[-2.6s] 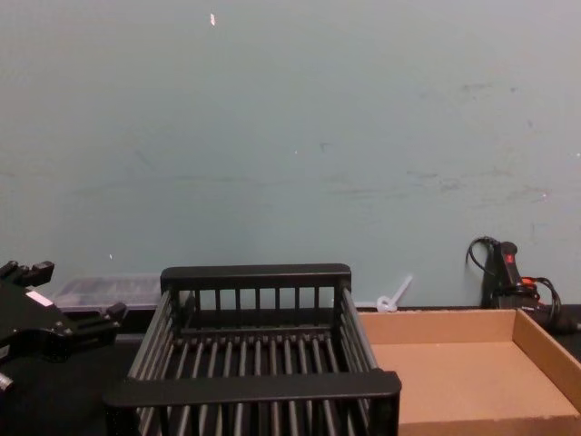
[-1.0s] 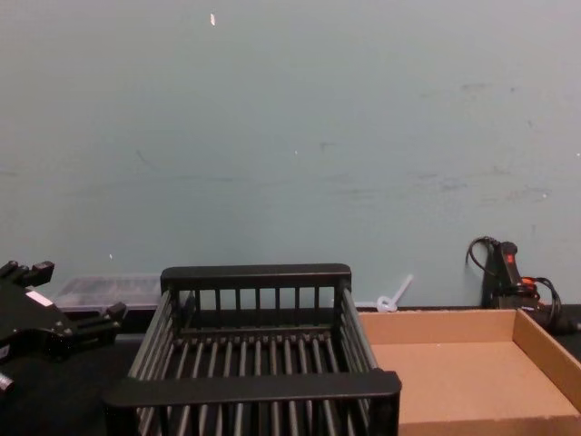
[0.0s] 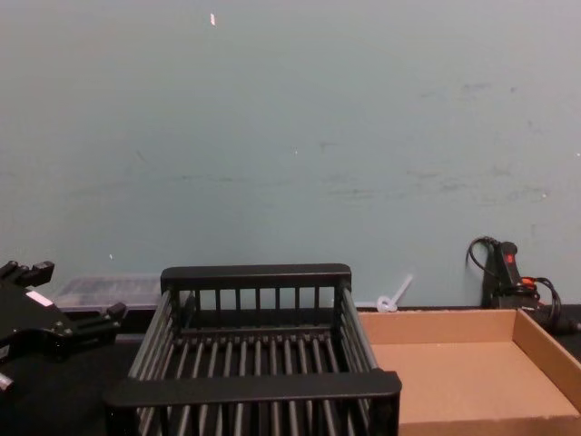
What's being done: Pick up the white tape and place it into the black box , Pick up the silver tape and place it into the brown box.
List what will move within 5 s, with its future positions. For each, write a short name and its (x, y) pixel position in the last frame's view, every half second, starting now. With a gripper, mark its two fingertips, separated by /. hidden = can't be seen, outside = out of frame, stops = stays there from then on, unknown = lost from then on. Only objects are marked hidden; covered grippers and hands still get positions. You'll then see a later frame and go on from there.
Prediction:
white tape roll: hidden hidden hidden hidden hidden (558, 403) (510, 341) (452, 307) (396, 286) (351, 289) (325, 293)
right gripper: outside outside outside outside outside outside (482, 372)/(490, 357) (420, 334)/(427, 320) (365, 311)/(372, 297) (322, 314)/(330, 301) (298, 319)/(305, 305)

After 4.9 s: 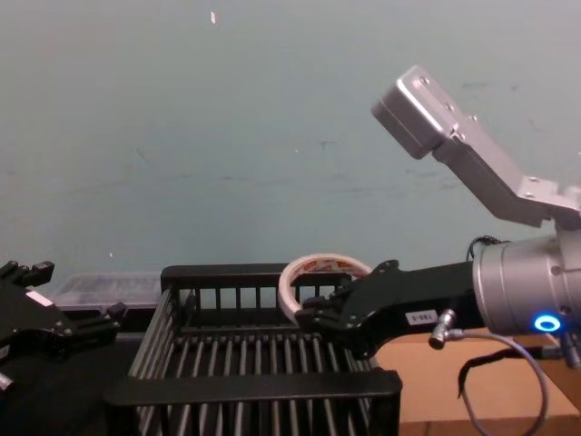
white tape roll: (327, 293) (319, 292) (323, 318) (326, 345) (330, 367) stops
right gripper: (300, 319)/(307, 305) (290, 318)/(298, 304) (282, 327)/(304, 297) (274, 337)/(310, 291) (272, 340)/(319, 282) (307, 323)/(353, 268) (391, 344)/(428, 281) (442, 428)/(470, 357) (460, 434)/(489, 413) outside outside

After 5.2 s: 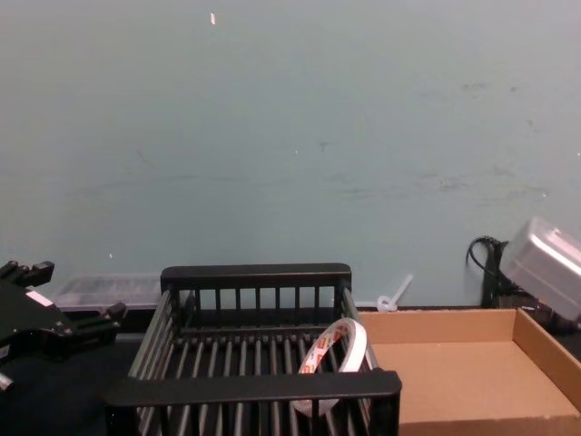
right gripper: outside outside outside outside outside outside outside (483, 427)/(493, 426) (490, 380)/(500, 376) (497, 333)/(507, 325) (497, 325)/(508, 316)

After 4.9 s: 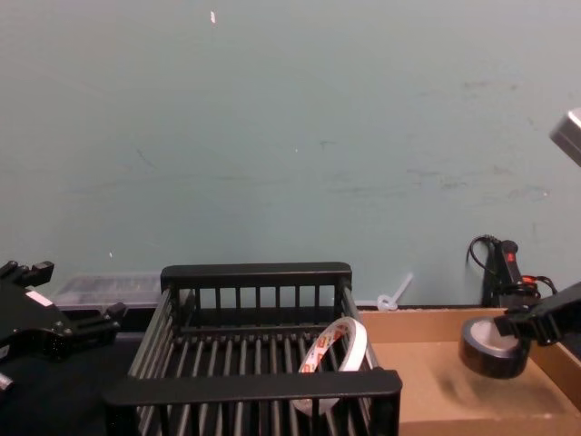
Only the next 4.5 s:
silver tape roll: (494, 347) (492, 381) (492, 388) stops
right gripper: (497, 325)/(507, 316) (494, 326)/(510, 314) (483, 332)/(518, 308) (477, 337)/(527, 303) (477, 327)/(529, 293) (480, 289)/(541, 255) (491, 299)/(558, 267) (495, 302)/(564, 272) stops

